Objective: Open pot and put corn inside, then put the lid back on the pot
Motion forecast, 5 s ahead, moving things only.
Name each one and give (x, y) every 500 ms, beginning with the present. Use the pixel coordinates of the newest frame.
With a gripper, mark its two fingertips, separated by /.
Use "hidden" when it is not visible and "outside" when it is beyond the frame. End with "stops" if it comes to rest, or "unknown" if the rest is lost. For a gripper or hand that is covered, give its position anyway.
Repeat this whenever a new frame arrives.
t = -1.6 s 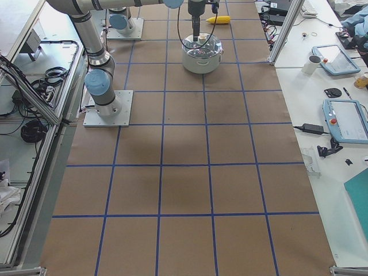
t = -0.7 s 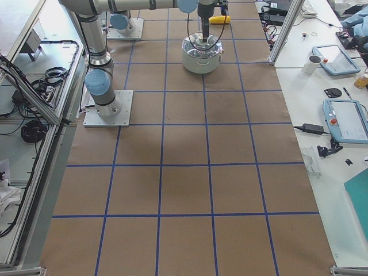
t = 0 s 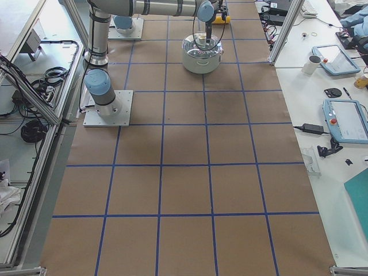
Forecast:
glass pot lid: (202, 44) (202, 44) (202, 44) (203, 41) (203, 40) (201, 44) (197, 48) (191, 51) (191, 51) (191, 51) (194, 48)
yellow corn cob: (219, 20) (219, 20) (219, 19) (219, 15) (219, 11) (220, 9) (216, 16) (206, 34) (203, 42) (202, 50) (201, 55)
robot's left gripper: (217, 4)/(218, 11) (219, 13)/(221, 20) (220, 20)/(221, 27) (220, 21)/(221, 26) (220, 13)/(221, 17) (221, 9)/(221, 12) (217, 21)/(218, 23) (206, 38)/(206, 41) (202, 46)/(202, 48) (203, 43)/(204, 50) (206, 29)/(206, 37)
robot's right gripper: (208, 34)/(208, 43) (206, 36)/(206, 45) (205, 39)/(205, 45) (204, 40)/(204, 44) (206, 33)/(206, 38) (208, 37)/(208, 43) (199, 42)/(199, 48) (193, 44)/(193, 51) stops

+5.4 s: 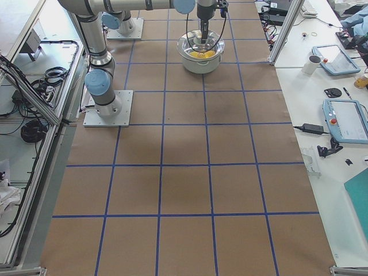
robot's left gripper: (211, 9)/(212, 17) outside outside outside/(206, 1) outside outside outside/(205, 0) stops
robot's right gripper: (204, 38)/(204, 44) (208, 29)/(208, 34) (207, 34)/(208, 39) (206, 38)/(206, 43) stops

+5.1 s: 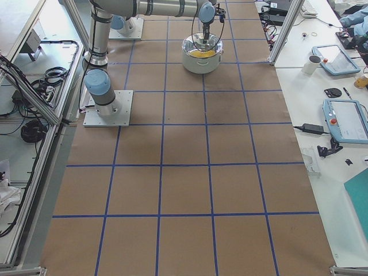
robot's right gripper: (205, 40)/(205, 45) (204, 38)/(205, 46) (204, 39)/(205, 45) (204, 40)/(204, 45) (203, 39)/(203, 44) (205, 38)/(206, 44) (207, 27)/(209, 37) (207, 24)/(208, 36) (206, 27)/(207, 39) stops

